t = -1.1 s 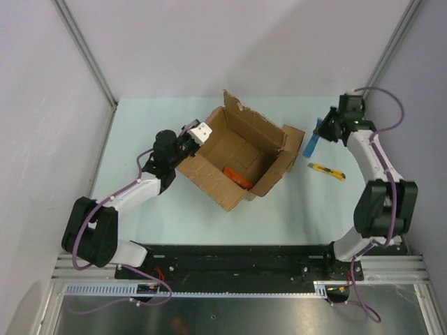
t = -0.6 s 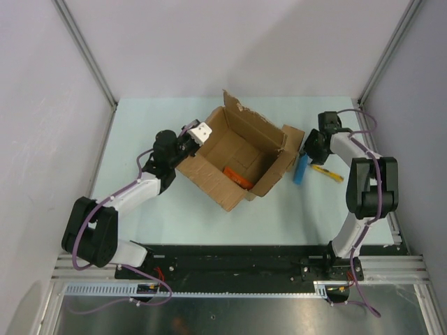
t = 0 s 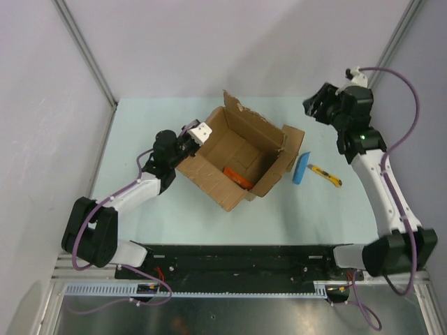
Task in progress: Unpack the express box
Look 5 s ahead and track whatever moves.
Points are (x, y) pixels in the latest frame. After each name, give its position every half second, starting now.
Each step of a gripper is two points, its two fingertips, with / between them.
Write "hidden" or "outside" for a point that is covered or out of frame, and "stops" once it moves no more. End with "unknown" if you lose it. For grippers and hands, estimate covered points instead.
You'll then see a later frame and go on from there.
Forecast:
large open cardboard box: (239, 154) (239, 154) (239, 154) (239, 155) (237, 156) (237, 154) (239, 154) (240, 154) (239, 148) (235, 140) (225, 149)
orange tube: (238, 178) (238, 177) (239, 177) (239, 177) (239, 177) (243, 175) (253, 165) (249, 151) (263, 126) (299, 92) (312, 109)
small brown carton: (289, 147) (289, 147) (289, 147) (289, 147) (289, 147) (289, 147) (289, 147) (289, 147) (289, 145) (288, 139) (287, 137)
robot's left gripper: (202, 131)/(202, 131) (203, 129)/(203, 129) (203, 129)/(203, 129) (203, 129)/(203, 129) (202, 132)/(202, 132) (202, 133)/(202, 133) (204, 130)/(204, 130) (203, 130)/(203, 130) (202, 130)/(202, 130) (195, 121)/(195, 121) (187, 140)/(187, 140)
robot's right gripper: (304, 103)/(316, 107) (239, 115)/(246, 111) (228, 153)/(241, 143) (231, 168)/(245, 155) (232, 175)/(243, 164) (236, 171)/(238, 169) (246, 157)/(247, 156) (247, 142)/(248, 141) (251, 126)/(251, 126) (312, 77)/(312, 77) (320, 99)/(320, 99)

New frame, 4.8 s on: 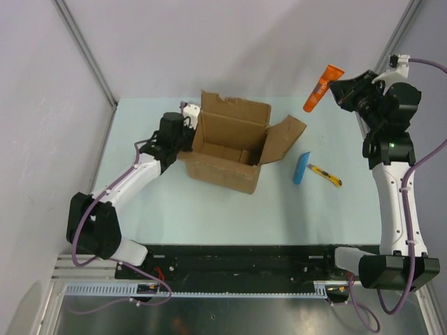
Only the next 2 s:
large open cardboard box: (230, 147) (218, 153) stops
orange tube: (323, 88) (295, 146) (289, 171) (287, 175) (286, 175)
robot's left gripper: (190, 136)/(190, 136) (177, 146)/(177, 146) (176, 145)/(177, 145) (172, 138)/(182, 141) (147, 125)/(175, 128)
robot's right gripper: (331, 82)/(331, 82) (303, 143)/(303, 143) (291, 163)/(295, 166) (301, 146)/(309, 151) (301, 123)/(319, 133)

